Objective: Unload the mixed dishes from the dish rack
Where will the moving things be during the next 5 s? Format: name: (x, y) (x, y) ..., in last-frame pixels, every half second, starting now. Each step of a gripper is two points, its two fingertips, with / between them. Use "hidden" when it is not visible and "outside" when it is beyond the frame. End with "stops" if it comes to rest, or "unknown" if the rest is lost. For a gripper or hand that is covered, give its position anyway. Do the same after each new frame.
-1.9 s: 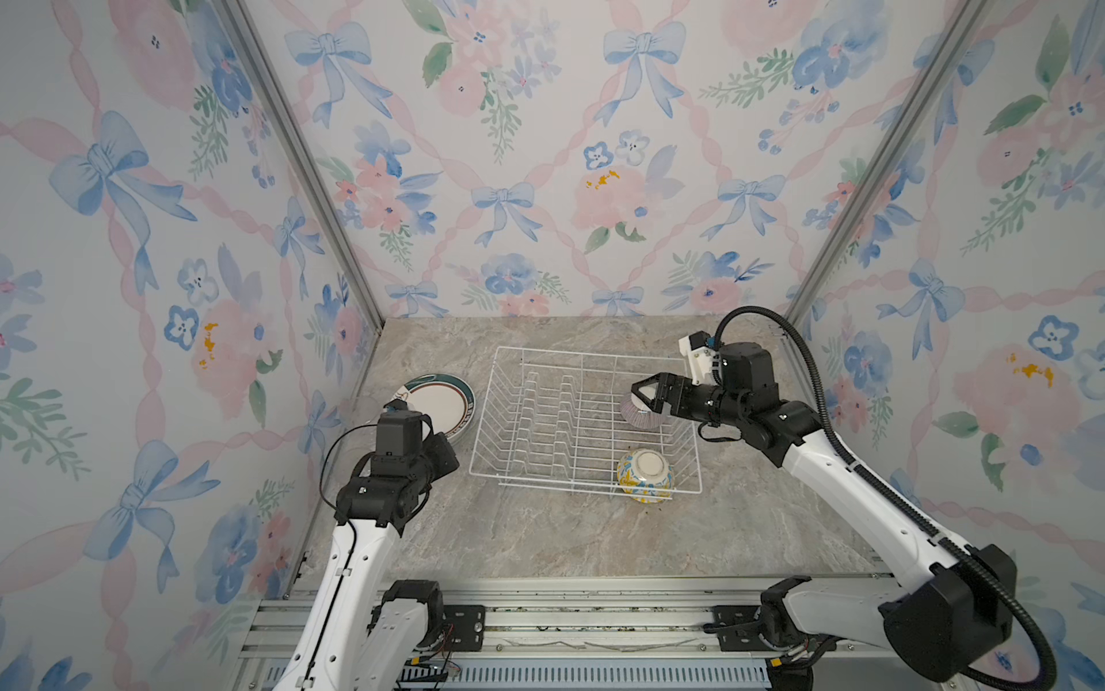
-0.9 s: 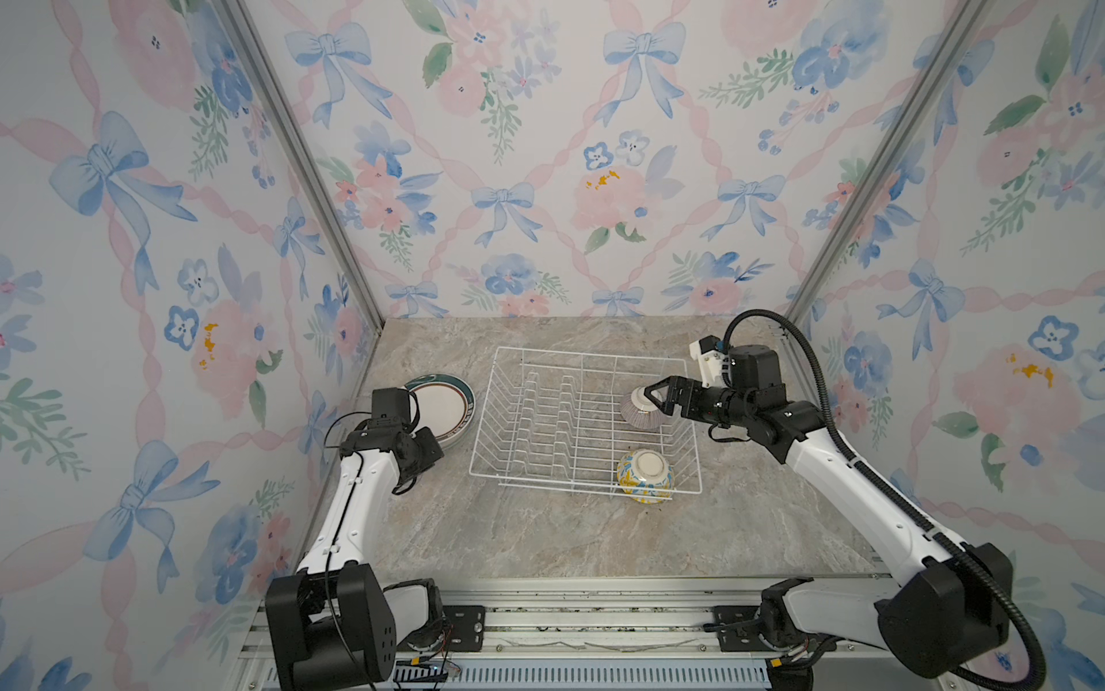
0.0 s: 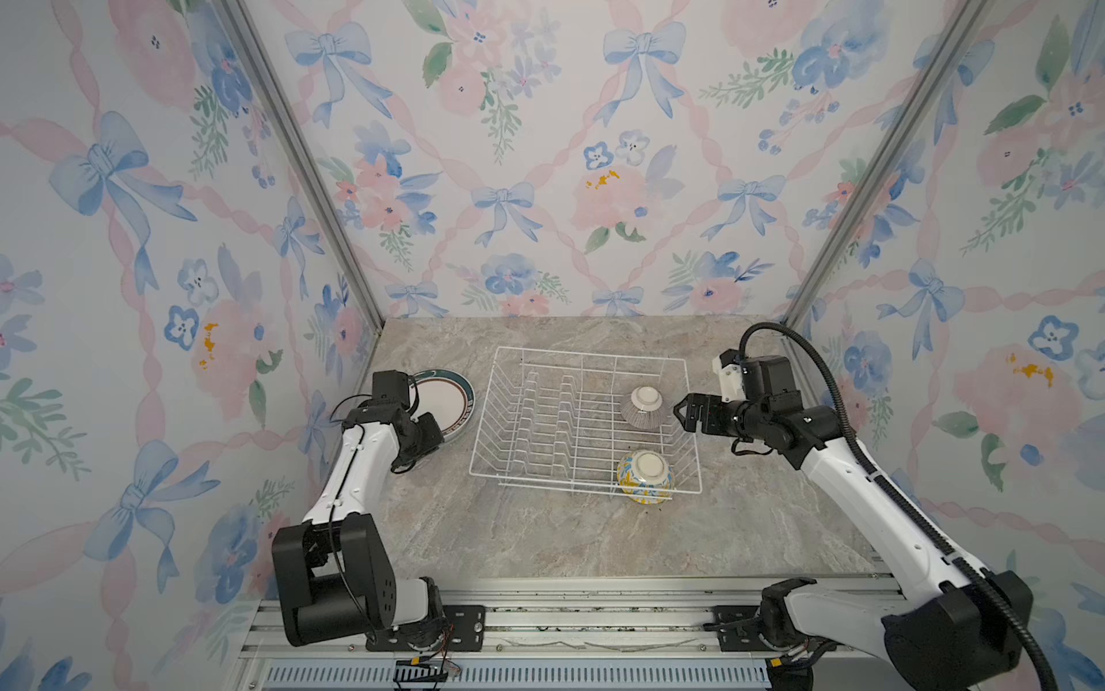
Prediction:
white wire dish rack: (587, 423) (587, 423) (587, 423) (587, 423) (601, 423) (617, 423) stops
yellow and blue patterned bowl: (646, 477) (646, 477) (646, 477) (646, 477) (660, 474) (675, 473) stops
pale pink striped bowl: (642, 408) (642, 408) (642, 408) (642, 408) (652, 405) (665, 404) stops
robot's left gripper: (426, 449)/(434, 444) (427, 440)/(449, 429) (454, 419)/(496, 404) (477, 414)/(519, 402) (494, 422)/(536, 411) (521, 422)/(562, 415) (579, 416)/(620, 415) (612, 438)/(651, 437) (630, 448)/(670, 446) (639, 459)/(677, 452) (651, 460)/(687, 451)
robot's right gripper: (675, 410)/(715, 414) (685, 410)/(726, 415) (680, 433)/(716, 437) (685, 439)/(705, 441) (695, 433)/(709, 433) (715, 428)/(737, 430) (710, 411)/(754, 419) (708, 441)/(748, 449) stops

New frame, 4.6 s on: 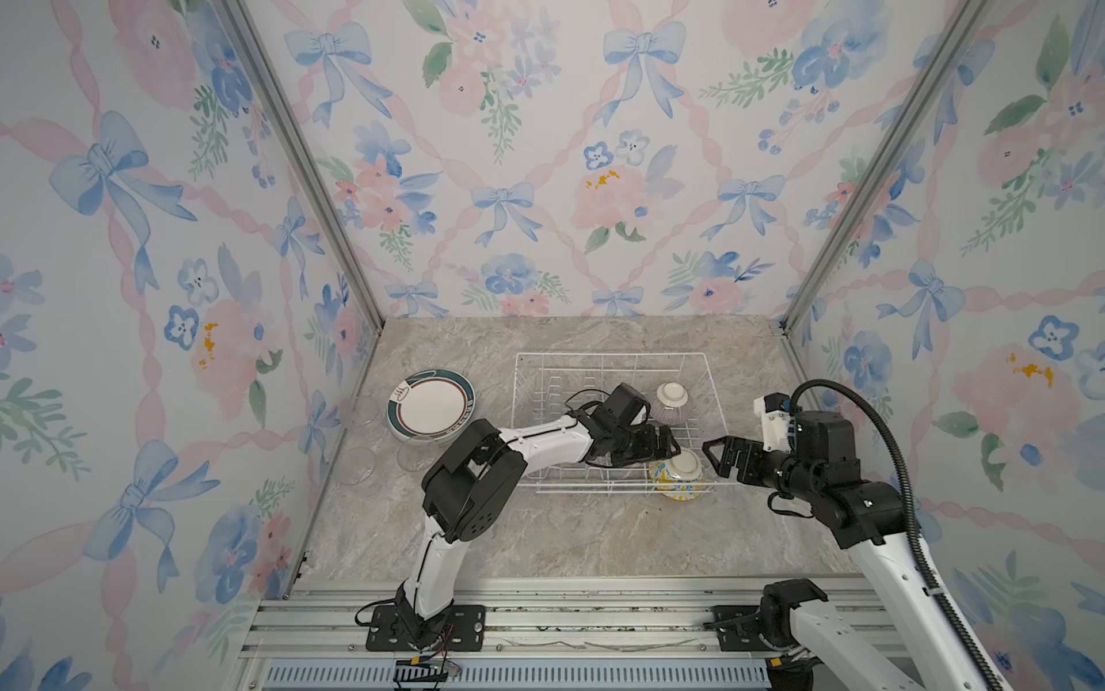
yellow and blue patterned bowl: (680, 473) (682, 472) (684, 472) (684, 472) (684, 472) (684, 472) (679, 460) (675, 456) stops
robot's left gripper: (642, 459)/(680, 452) (653, 460)/(689, 451) (655, 457)/(688, 447) (649, 466)/(684, 457) (651, 477)/(687, 469) (651, 477)/(686, 466) (658, 478)/(692, 466) (643, 470)/(679, 458) (644, 470)/(681, 458) (650, 466)/(686, 454) (654, 462)/(690, 451)

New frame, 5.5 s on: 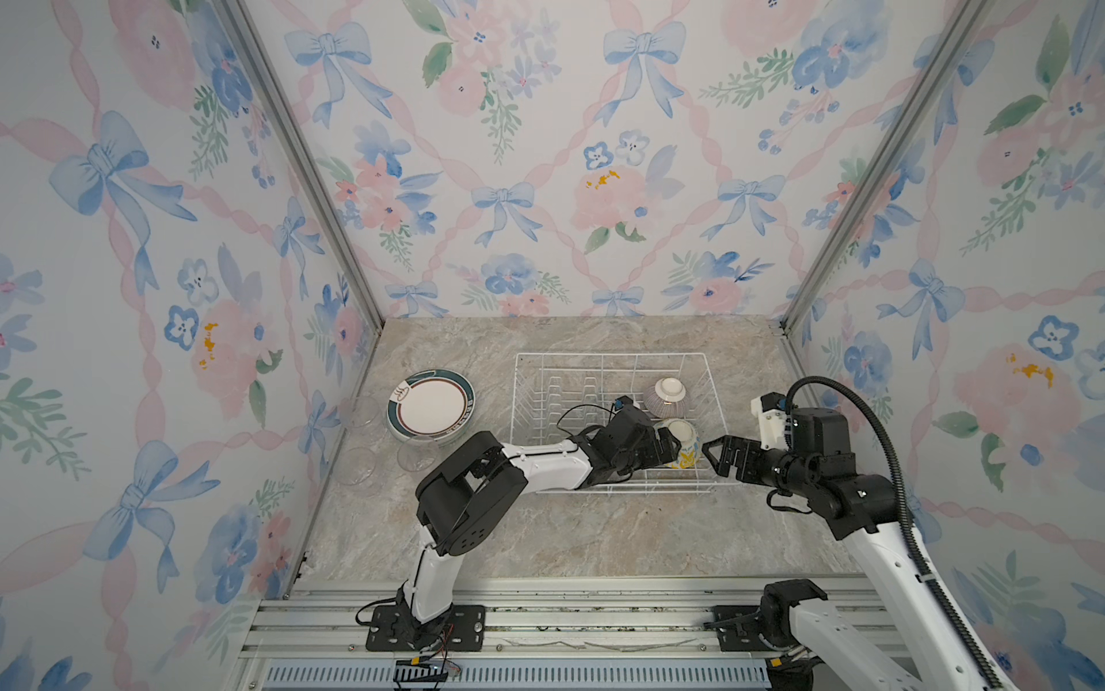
yellow and blue patterned bowl: (673, 446) (674, 444) (675, 444) (675, 444) (676, 443) (678, 439) (680, 431) (682, 423) (679, 423) (677, 422) (667, 423)
robot's left gripper: (643, 456)/(679, 445) (642, 449)/(678, 439) (648, 442)/(683, 432) (650, 442)/(685, 431) (653, 442)/(687, 431) (663, 438)/(687, 429) (675, 433)/(690, 427) (690, 422)/(694, 421) (695, 420)/(697, 419) (694, 421)/(695, 420) (685, 423)/(687, 423)

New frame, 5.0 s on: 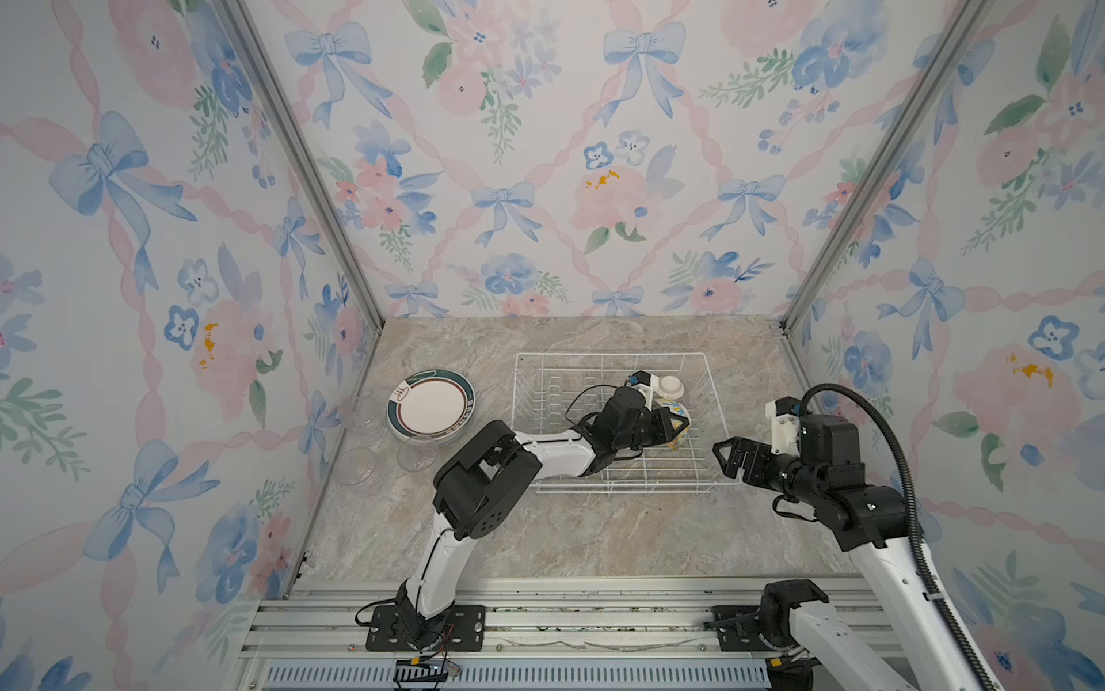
yellow and blue patterned bowl: (668, 423) (651, 417) (632, 401) (553, 381) (491, 406) (482, 422) (477, 439) (475, 448) (479, 443) (484, 438) (486, 435)
robot's left gripper: (686, 423)/(688, 423) (673, 426)/(675, 426) (653, 404)/(655, 404) (576, 384)/(578, 384) (511, 409)/(514, 408) (508, 426)/(510, 425) (497, 437)/(499, 436) (498, 450)/(500, 449) (496, 442)/(510, 437) (496, 425)/(514, 419) (489, 412)/(516, 404)

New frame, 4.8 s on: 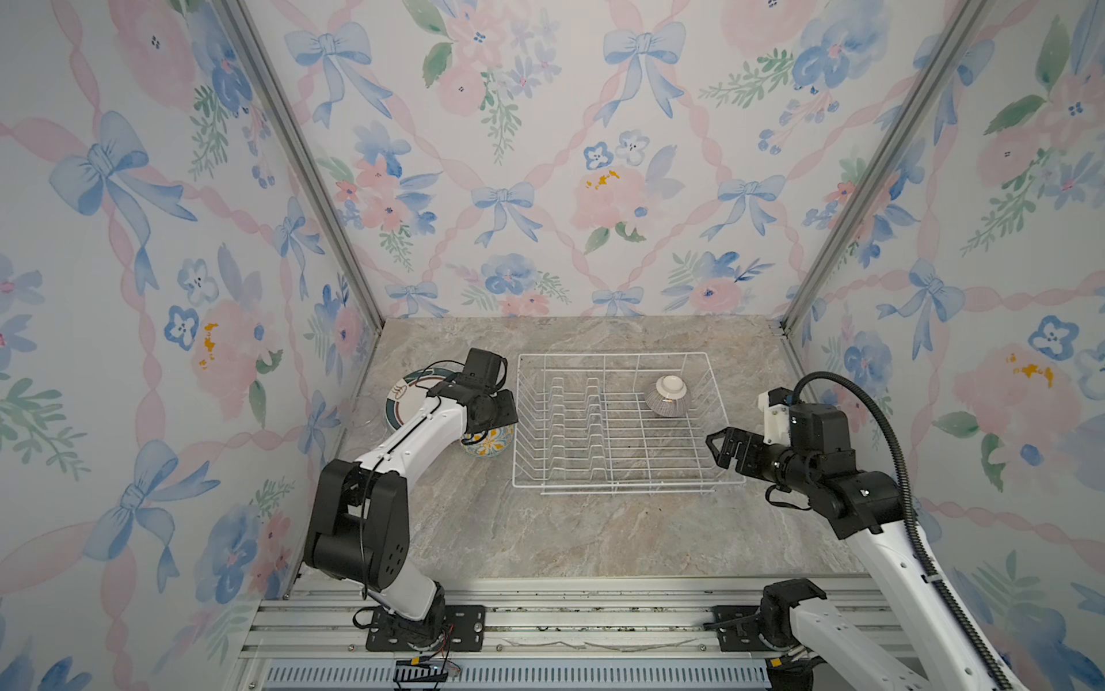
robot's left gripper: (491, 419)/(515, 413) (524, 378)/(561, 370) (601, 376)/(639, 369) (634, 378)/(668, 368) (643, 390)/(675, 377) (645, 395)/(676, 381) (647, 396)/(679, 383) (650, 394)/(682, 381) (652, 394)/(684, 381) (656, 397)/(686, 383) (665, 390)/(693, 375)
robot's right gripper: (707, 440)/(747, 450) (689, 411)/(729, 422) (689, 391)/(727, 403) (695, 385)/(733, 399) (707, 386)/(746, 400) (713, 393)/(753, 408) (712, 396)/(752, 409) (715, 394)/(755, 408) (719, 397)/(761, 411) stops

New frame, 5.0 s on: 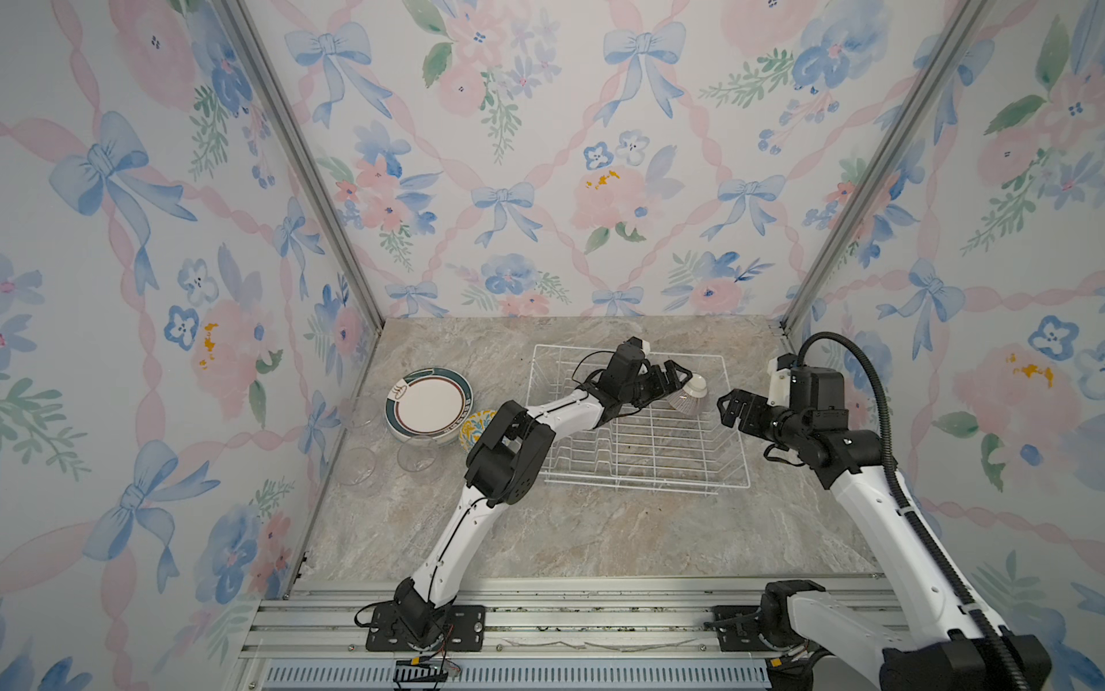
pale pink striped bowl: (689, 396) (696, 393) (697, 392) (697, 392) (697, 389) (689, 386) (687, 385) (676, 387) (644, 368) hidden hidden
robot's left gripper: (665, 390)/(693, 375) (683, 388)/(708, 372) (688, 391)/(708, 377) (690, 392)/(701, 385) (696, 385)/(702, 380) (696, 378)/(700, 375) (698, 373)/(699, 372) (689, 378)/(691, 378) (663, 363)/(666, 363) (578, 371)/(580, 371) (499, 388)/(501, 387)

